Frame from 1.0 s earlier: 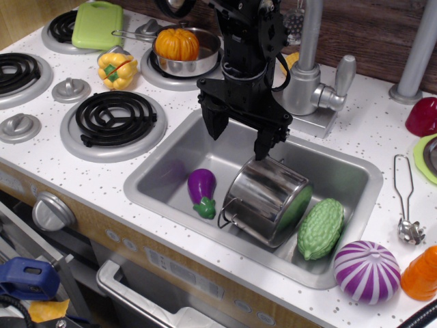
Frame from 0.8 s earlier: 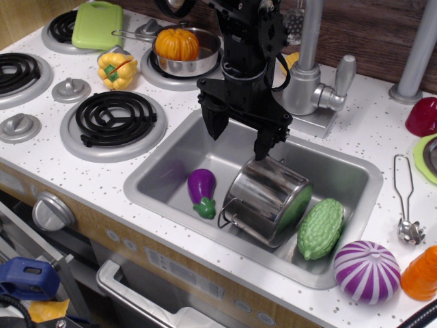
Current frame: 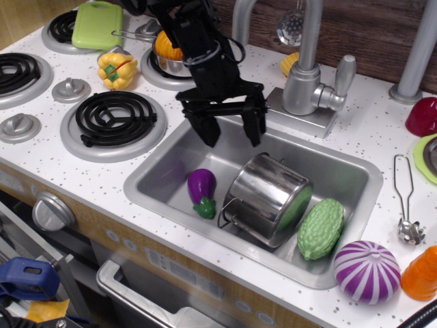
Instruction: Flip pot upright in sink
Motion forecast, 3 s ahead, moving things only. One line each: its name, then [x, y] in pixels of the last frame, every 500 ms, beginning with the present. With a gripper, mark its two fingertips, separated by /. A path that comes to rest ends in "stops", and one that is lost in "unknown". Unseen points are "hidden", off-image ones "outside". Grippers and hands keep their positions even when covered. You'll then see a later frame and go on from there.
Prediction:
steel pot: [266, 200] [266, 200] [266, 200] [267, 206] [251, 210] [240, 193] [228, 175]
black gripper: [212, 146]/[256, 146] [223, 163]/[265, 158] [238, 178]/[279, 169] [260, 184]/[293, 180] [279, 208]/[297, 215] [271, 194]/[284, 199] [264, 180]/[272, 184]

